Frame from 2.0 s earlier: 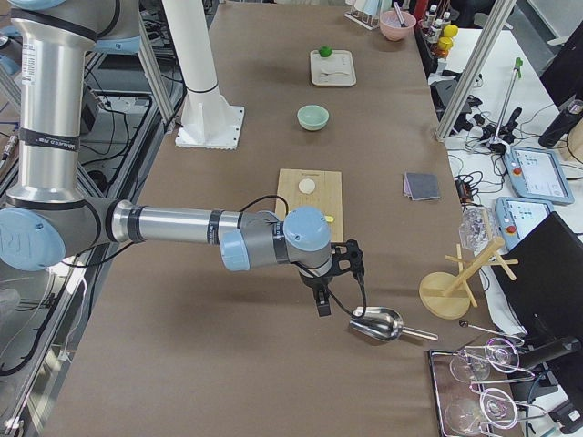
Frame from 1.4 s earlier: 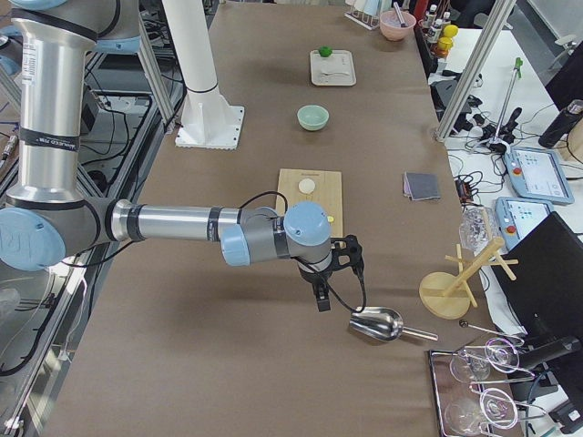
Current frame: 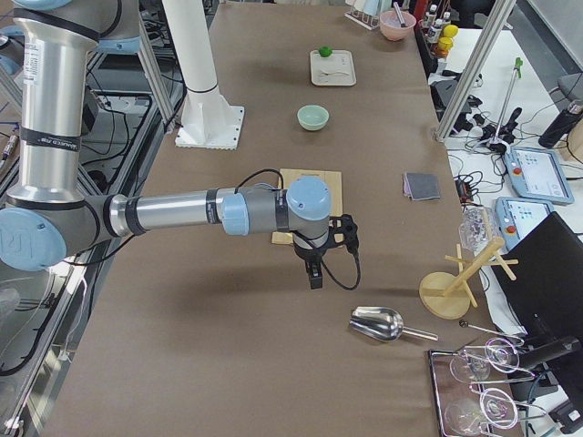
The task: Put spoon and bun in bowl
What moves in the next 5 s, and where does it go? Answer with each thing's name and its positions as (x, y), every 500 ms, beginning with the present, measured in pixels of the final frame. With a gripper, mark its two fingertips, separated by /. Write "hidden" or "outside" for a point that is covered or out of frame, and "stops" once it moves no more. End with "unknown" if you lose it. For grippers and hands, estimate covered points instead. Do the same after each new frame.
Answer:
white spoon: (335, 73) (335, 73) (335, 73) (335, 73) (335, 73) (335, 73) (335, 73) (334, 77) (331, 97) (327, 108) (324, 112)
robot's left gripper: outside outside/(331, 2) (342, 31)/(341, 39) (346, 54)/(345, 63) (339, 65)/(338, 73) (337, 68)/(336, 72) (338, 70)/(337, 72) (335, 86)/(335, 87) (327, 103)/(327, 104) (325, 106)/(325, 109) (326, 100)/(327, 109)
robot's right gripper: (308, 253)/(315, 283) (308, 226)/(317, 256) (313, 195)/(320, 222) (313, 178)/(316, 201) (311, 173)/(315, 195) (311, 172)/(315, 194) (313, 169)/(317, 190) (311, 167)/(314, 186) (307, 168)/(311, 186) (308, 166)/(312, 185) (307, 174)/(311, 189)

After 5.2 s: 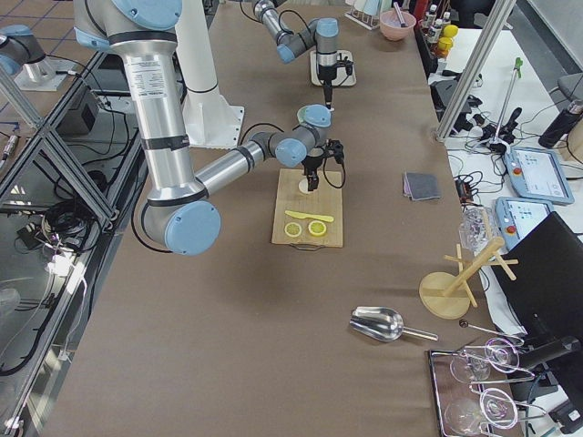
white round bun: (307, 186) (307, 183) (308, 179) (309, 159) (309, 138) (310, 120) stops
robot's left gripper: (327, 100)/(327, 108) (327, 99)/(328, 108) (328, 97)/(329, 106) (330, 76)/(329, 84) (333, 59)/(330, 67) (334, 57)/(332, 65) (341, 41)/(337, 49) (344, 10)/(338, 18) outside outside outside
robot's right gripper: (306, 175)/(309, 190) (302, 178)/(305, 190) (306, 176)/(306, 179) (312, 133)/(312, 135) (311, 108)/(311, 109) (312, 102)/(312, 113) (324, 123)/(325, 141) (335, 168)/(340, 189) (334, 220)/(342, 245) (334, 250)/(343, 279) (325, 262)/(335, 292)

